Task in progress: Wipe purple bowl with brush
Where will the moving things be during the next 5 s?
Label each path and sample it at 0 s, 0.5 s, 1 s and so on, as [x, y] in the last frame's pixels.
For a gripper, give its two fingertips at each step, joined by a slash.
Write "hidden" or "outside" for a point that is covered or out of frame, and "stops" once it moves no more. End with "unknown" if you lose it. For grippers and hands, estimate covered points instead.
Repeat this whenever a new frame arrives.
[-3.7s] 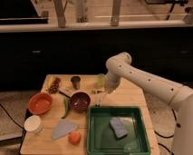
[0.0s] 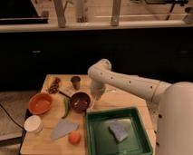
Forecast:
white dish brush: [92, 106] [92, 106] [91, 105] [92, 102] [93, 100] [92, 97] [90, 95] [86, 96] [82, 98] [84, 98] [84, 97]
robot's right gripper: [96, 100]/[95, 100] [96, 100]/[94, 100] [96, 99]/[94, 98] [98, 95]/[96, 95] [99, 91]/[97, 90] [99, 87]/[97, 87] [96, 86]/[95, 86] [90, 88]/[88, 87] [88, 92]/[87, 91] [90, 93]/[88, 92] [94, 88]/[93, 87]

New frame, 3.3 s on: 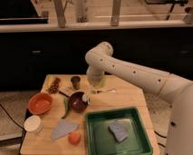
white dish brush: [88, 95] [83, 97] [82, 100] [86, 97] [81, 97] [77, 97] [81, 100] [82, 99] [79, 97] [77, 97] [82, 101]
robot's right gripper: [93, 86]/[92, 86] [89, 90]/[88, 90] [88, 93]/[87, 92] [93, 90]/[92, 89] [93, 86]/[91, 86] [82, 89]/[81, 88] [87, 93]/[86, 92] [95, 91]/[94, 90] [89, 88]/[88, 87] [83, 89]/[81, 89] [88, 95]/[87, 94]

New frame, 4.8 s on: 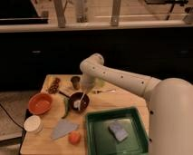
white dish brush: [80, 101] [86, 100] [83, 100] [80, 99] [78, 99] [82, 98] [86, 97] [80, 96] [77, 99] [81, 102] [86, 99]
robot's right gripper: [86, 94]/[84, 93] [93, 94]/[91, 93] [93, 89]/[92, 88] [86, 88]/[84, 87] [85, 93]/[83, 92] [92, 96]/[91, 95] [93, 90]/[92, 89] [85, 87]/[83, 87] [82, 91]/[81, 90] [90, 95]/[88, 95] [92, 92]/[91, 91]

